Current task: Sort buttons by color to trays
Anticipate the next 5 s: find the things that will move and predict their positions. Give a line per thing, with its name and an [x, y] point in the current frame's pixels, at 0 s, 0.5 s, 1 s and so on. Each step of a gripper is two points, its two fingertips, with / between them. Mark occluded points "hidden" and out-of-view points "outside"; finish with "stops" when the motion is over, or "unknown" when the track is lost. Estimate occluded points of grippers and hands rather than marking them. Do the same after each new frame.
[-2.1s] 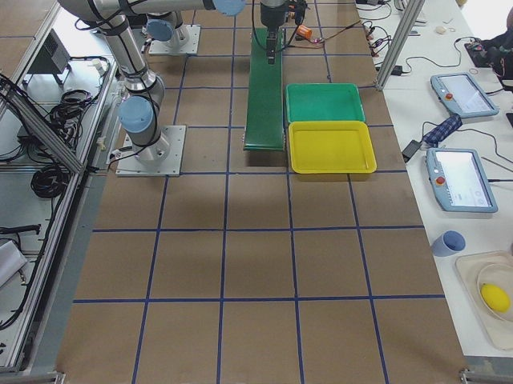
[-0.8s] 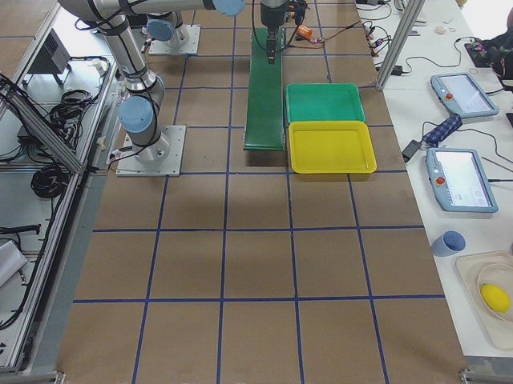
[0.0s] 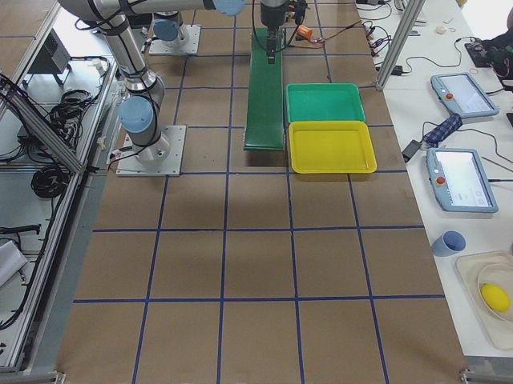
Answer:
orange cylinder: [304, 32] [304, 32] [304, 32] [304, 32] [305, 33] [304, 28] [296, 22] [287, 19] hidden hidden [263, 36]
robot's left gripper: outside [307, 6]/[300, 13] [309, 19]/[300, 25] [309, 26]/[299, 31] [306, 33]/[297, 38] [304, 33]/[299, 36] [300, 22]/[293, 24] [281, 32]/[273, 32] [272, 35]/[263, 34] [269, 39]/[260, 38] [272, 38]/[256, 38]

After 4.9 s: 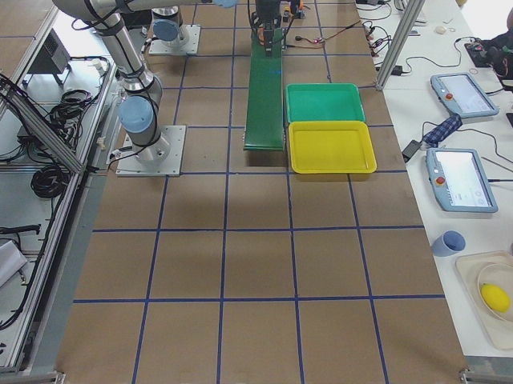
orange cylinder: [263, 35] [263, 38] [263, 40] [263, 43] [263, 45] [263, 48] [263, 50] [263, 52] [263, 54] [263, 57] [263, 59]
robot's left gripper: [271, 39]/[257, 38] [271, 31]/[255, 31] [266, 17]/[249, 17] [274, 7]/[258, 7] [293, 5]/[278, 6] [298, 4]/[286, 7] [293, 16]/[280, 16] [293, 19]/[279, 18] [294, 22]/[280, 20] [293, 25]/[282, 24] [290, 25]/[285, 25]

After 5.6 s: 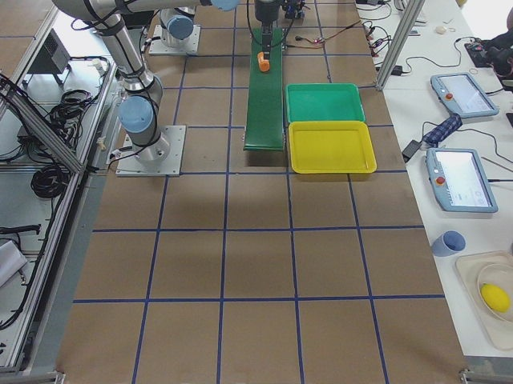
orange cylinder: [263, 62] [263, 65] [263, 67] [263, 69] [263, 72] [263, 75] [263, 77] [262, 80] [262, 83] [262, 85] [262, 88]
robot's left gripper: [290, 23]/[285, 23] [287, 20]/[282, 20] [281, 24]/[275, 23] [277, 31]/[271, 31] [274, 38]/[268, 38] [271, 42]/[265, 42] [271, 47]/[264, 47] [279, 38]/[263, 39] [291, 15]/[276, 19] [301, 4]/[292, 11] [305, 8]/[301, 17]

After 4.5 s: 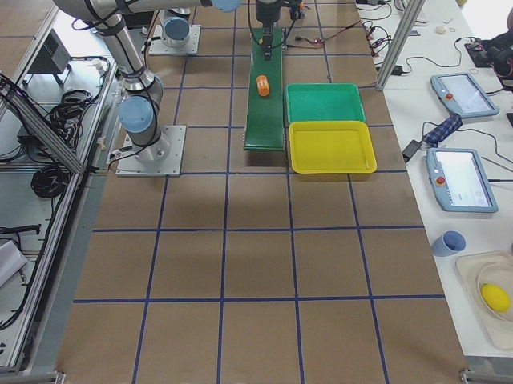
orange cylinder: [262, 86] [262, 89] [262, 91] [262, 94] [262, 97] [262, 100] [262, 103] [261, 106] [261, 109] [261, 112] [261, 115]
yellow push button: [265, 46] [265, 48] [265, 51] [265, 53] [265, 56] [265, 58] [265, 61] [265, 63] [265, 66] stops
robot's left gripper: [301, 4]/[293, 11] [305, 8]/[301, 17] [304, 15]/[301, 23] [301, 17]/[300, 23] [300, 18]/[300, 21] [288, 22]/[285, 24] [267, 34]/[261, 34] [270, 40]/[264, 40] [273, 38]/[261, 38] [280, 10]/[265, 14] [277, 4]/[262, 6]
robot's right gripper: [268, 44]/[267, 60] [268, 45]/[267, 60] [268, 45]/[267, 60] [268, 45]/[267, 60] [268, 45]/[267, 60] [269, 45]/[267, 60] [269, 45]/[267, 60] [269, 45]/[268, 60] [269, 48]/[268, 64] [274, 66]/[272, 81] [274, 81]/[273, 95]

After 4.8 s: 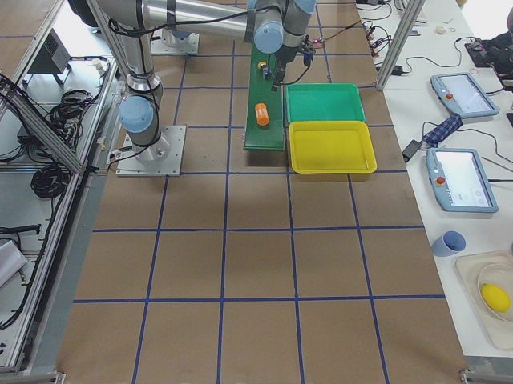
orange cylinder: [261, 114] [261, 117] [261, 120] [261, 123] [261, 127] [261, 130] [261, 133] [260, 136] [260, 139] [260, 142] [268, 157]
robot's left gripper: [278, 4]/[264, 7] [275, 3]/[260, 2] [277, 3]/[262, 1] [275, 9]/[261, 7] [276, 12]/[262, 9] [277, 14]/[263, 11] stops
robot's right gripper: [275, 76]/[273, 90] [271, 89]/[269, 104] [265, 94]/[266, 109] [261, 92]/[271, 106] [259, 98]/[276, 109] [257, 109]/[277, 112] [256, 112]/[276, 110] stops

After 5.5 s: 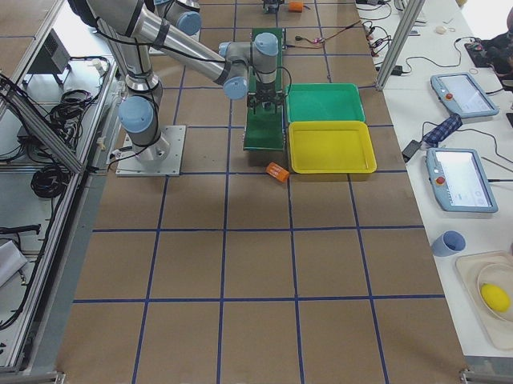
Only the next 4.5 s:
yellow push button: [265, 104] [265, 107] [265, 108] [265, 109] [267, 112] [282, 125] [297, 138] [305, 148] [305, 156] [305, 159]
green push button: [270, 8] [270, 4] [271, 10] [273, 16] [274, 22] [271, 29] [269, 36] [268, 41] [268, 45] [268, 46]
robot's left gripper: [277, 17]/[264, 14] [276, 13]/[264, 11] [280, 7]/[267, 7] [280, 12]/[271, 14] [276, 24]/[271, 29] [275, 31]/[272, 38] [270, 37]/[268, 44] [274, 32]/[272, 39] [285, 9]/[282, 16] outside/[297, 3]
robot's right gripper: [255, 114]/[275, 113] [256, 114]/[275, 113] [256, 114]/[275, 113] [256, 114]/[274, 113] [261, 115]/[270, 115] [271, 115]/[278, 114] [294, 138]/[303, 138] [304, 152]/[312, 152] [302, 157]/[310, 158] [299, 157]/[313, 157]

